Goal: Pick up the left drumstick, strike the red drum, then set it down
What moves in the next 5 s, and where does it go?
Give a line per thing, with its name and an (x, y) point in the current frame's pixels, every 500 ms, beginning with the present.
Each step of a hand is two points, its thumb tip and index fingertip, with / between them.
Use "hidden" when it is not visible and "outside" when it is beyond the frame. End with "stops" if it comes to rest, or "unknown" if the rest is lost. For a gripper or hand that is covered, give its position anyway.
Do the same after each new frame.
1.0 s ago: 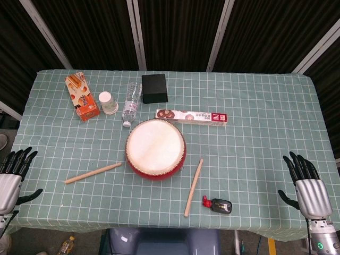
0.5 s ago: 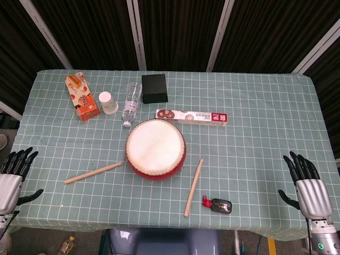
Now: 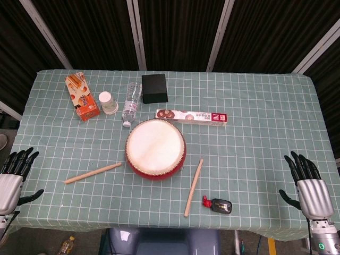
wooden drumstick: (93, 173) (93, 173) (93, 173) (93, 173) (93, 173) (93, 173) (93, 173) (92, 170) (83, 165) (98, 140) (109, 132)
left robot hand: (44, 190)/(39, 152) (49, 189)/(42, 151) (62, 181)/(60, 166) (75, 180)/(74, 171) (81, 180)/(80, 172) (83, 180)/(82, 174) (82, 180)/(81, 175) (79, 174)/(77, 170) (68, 168)/(66, 162) (81, 142)/(80, 136) (93, 133)/(93, 128)

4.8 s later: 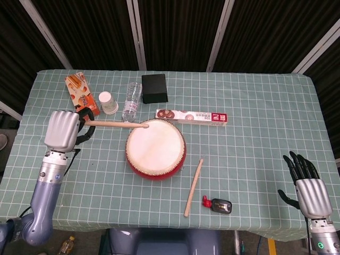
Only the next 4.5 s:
wooden drumstick: (110, 124) (107, 143) (117, 123) (123, 129) (114, 137) (104, 150) (96, 174) (98, 181) (101, 184) (101, 184)
left robot hand: (94, 125)/(92, 120) (91, 145)/(93, 140) (100, 122)/(98, 116) (107, 130)/(105, 125) (99, 139)/(97, 134) (90, 152)/(89, 146) (82, 175)/(81, 171) (85, 182)/(84, 177) (80, 189)/(84, 163) (59, 187)/(58, 148)

